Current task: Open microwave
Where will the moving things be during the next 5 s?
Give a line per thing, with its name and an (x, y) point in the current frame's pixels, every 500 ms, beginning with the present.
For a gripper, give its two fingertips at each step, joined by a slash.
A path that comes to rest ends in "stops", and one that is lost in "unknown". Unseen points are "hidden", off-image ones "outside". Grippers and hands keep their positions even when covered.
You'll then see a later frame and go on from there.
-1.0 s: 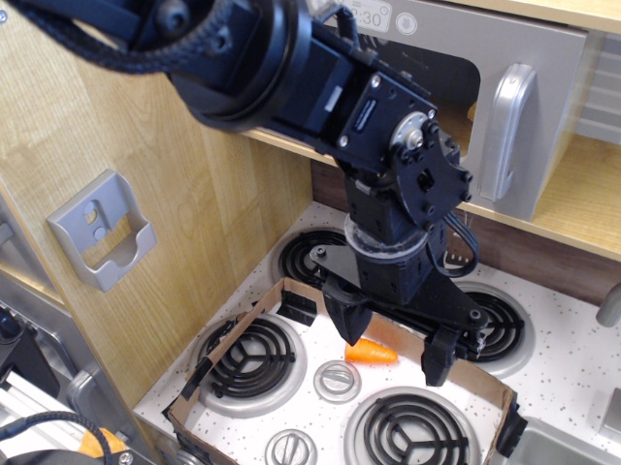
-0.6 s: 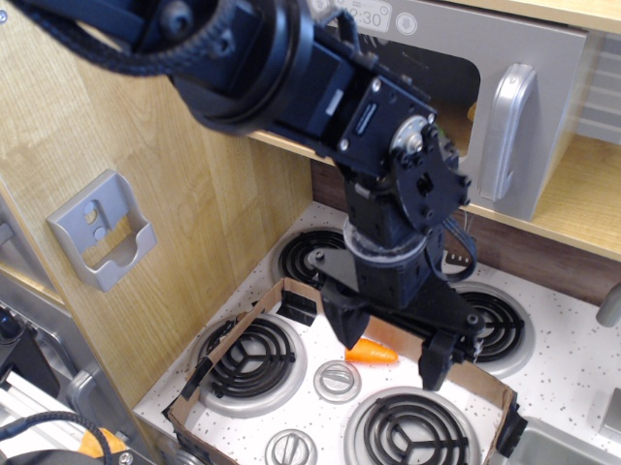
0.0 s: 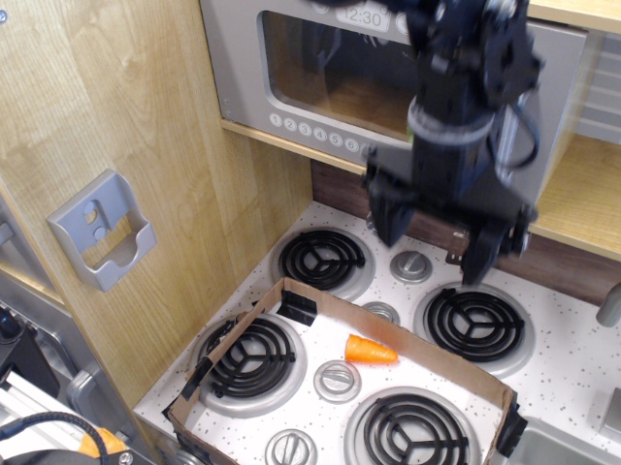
gray microwave door: (390, 91) (390, 91) (390, 91) (390, 91) (390, 91) (383, 102) (375, 113) stops
black robot gripper: (389, 246)/(470, 285) (390, 174)/(469, 202) (400, 159)/(478, 180) (437, 152)/(507, 172) (474, 144)/(537, 164) (447, 179)/(494, 192) (402, 231)/(462, 240) (452, 335)/(547, 344) (565, 294)/(619, 325) (557, 215)/(619, 243) (532, 175)/(606, 208)

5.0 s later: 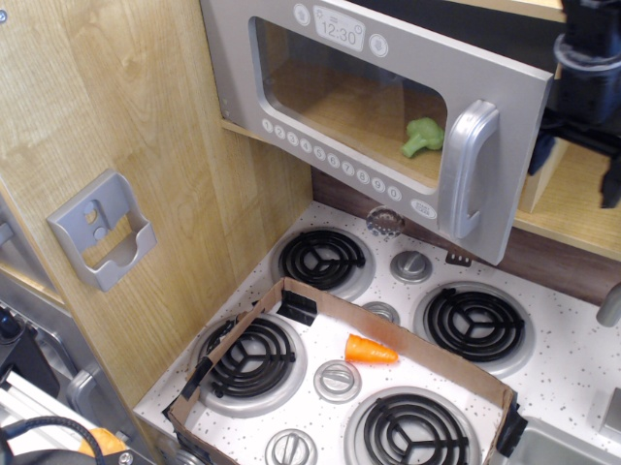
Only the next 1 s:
gray microwave door: (377, 111) (331, 144) (285, 176)
black robot gripper: (532, 175)/(606, 208) (450, 226)/(529, 259) (369, 277)/(452, 309)

